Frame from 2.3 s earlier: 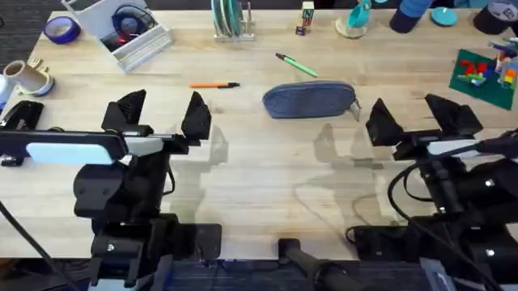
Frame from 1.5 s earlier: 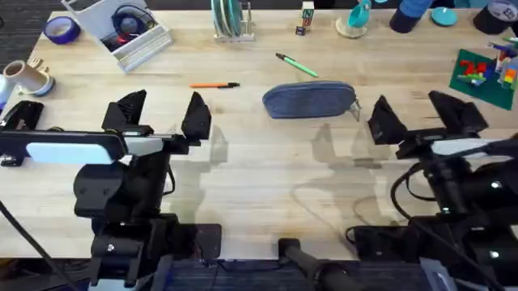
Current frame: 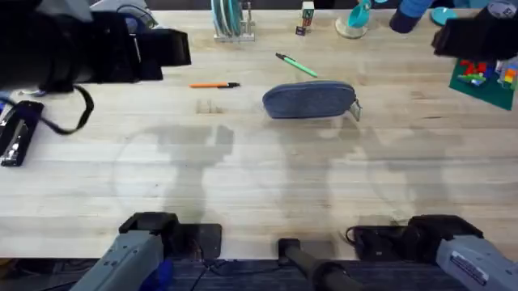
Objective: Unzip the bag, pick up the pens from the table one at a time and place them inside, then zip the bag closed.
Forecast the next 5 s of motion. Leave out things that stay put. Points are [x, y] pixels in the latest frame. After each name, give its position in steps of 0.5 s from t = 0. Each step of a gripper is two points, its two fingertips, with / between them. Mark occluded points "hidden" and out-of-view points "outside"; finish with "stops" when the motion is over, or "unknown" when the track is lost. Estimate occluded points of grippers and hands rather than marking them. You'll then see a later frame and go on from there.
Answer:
robot's left gripper: [115, 54]/[173, 51] [133, 56]/[185, 53] [134, 37]/[187, 39] [178, 15]/[220, 36] [212, 24]/[234, 58] [239, 47]/[244, 81] [255, 64]/[255, 95] [271, 77]/[269, 106] [283, 81]/[280, 104] [281, 91]/[281, 91] [281, 91]/[281, 91]
robot's right gripper: [441, 37]/[505, 39] [429, 31]/[489, 33] [429, 32]/[488, 34] [429, 32]/[488, 34] [429, 32]/[488, 34] [429, 32]/[488, 34] [429, 32]/[488, 34] [429, 32]/[488, 34] [429, 32]/[488, 34] [429, 32]/[488, 34] [427, 43]/[490, 27]

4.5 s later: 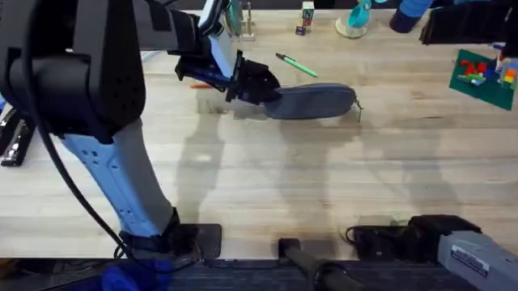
robot's right gripper: [429, 32]/[488, 34] [427, 43]/[490, 27] [424, 73]/[484, 46] [428, 74]/[479, 53] [401, 77]/[429, 62] [389, 81]/[406, 60] [378, 93]/[387, 72] [376, 101]/[380, 80] [367, 106]/[369, 89] [357, 109]/[360, 94] [354, 109]/[356, 95]

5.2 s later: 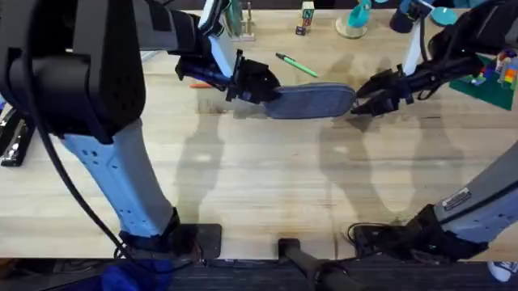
robot's right gripper: [353, 109]/[356, 95] [350, 109]/[352, 98] [354, 105]/[354, 105] [355, 105]/[355, 105] [360, 97]/[360, 97] [364, 84]/[364, 84] [355, 80]/[355, 80] [338, 74]/[338, 74] [317, 67]/[317, 67] [299, 73]/[299, 73] [287, 73]/[287, 73]

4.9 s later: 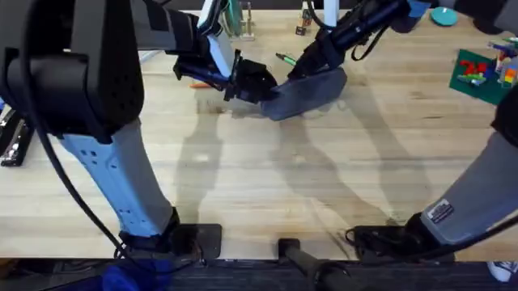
robot's left gripper: [279, 90]/[279, 90] [278, 89]/[278, 90] [278, 89]/[278, 89] [282, 76]/[279, 106] [271, 68]/[271, 94] [267, 64]/[268, 87] [251, 41]/[258, 69] [222, 35]/[248, 58] [203, 51]/[243, 68] [200, 60]/[242, 77] [200, 61]/[242, 78]
robot's right gripper: [289, 73]/[290, 73] [277, 75]/[277, 75] [277, 75]/[277, 75] [267, 85]/[279, 69] [267, 85]/[280, 69] [277, 69]/[293, 48] [295, 62]/[321, 42] [335, 62]/[375, 44] [369, 86]/[417, 65] [395, 82]/[397, 81] [393, 69]/[393, 69]

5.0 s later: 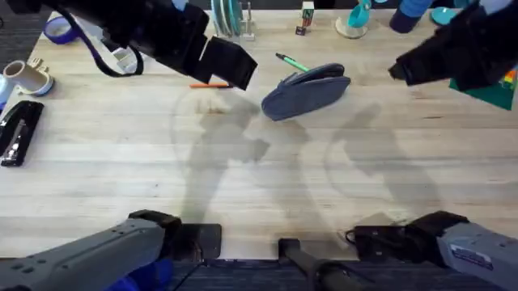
robot's right gripper: [393, 69]/[393, 69] [390, 37]/[390, 37] [380, 31]/[380, 31] [366, 25]/[366, 25] [360, 44]/[360, 44] [344, 62]/[344, 62] [340, 66]/[340, 66] [334, 73]/[334, 73] [328, 85]/[328, 85] [330, 96]/[324, 75] [331, 102]/[323, 72]

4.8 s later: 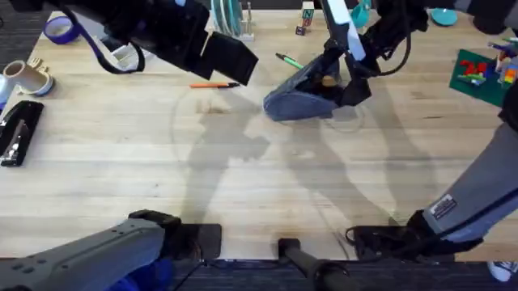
robot's right gripper: [331, 101]/[322, 71] [331, 102]/[322, 72] [332, 98]/[324, 66] [339, 84]/[335, 46] [348, 75]/[351, 33] [359, 58]/[375, 10] [371, 61]/[405, 18] [402, 43]/[450, 16] outside outside outside

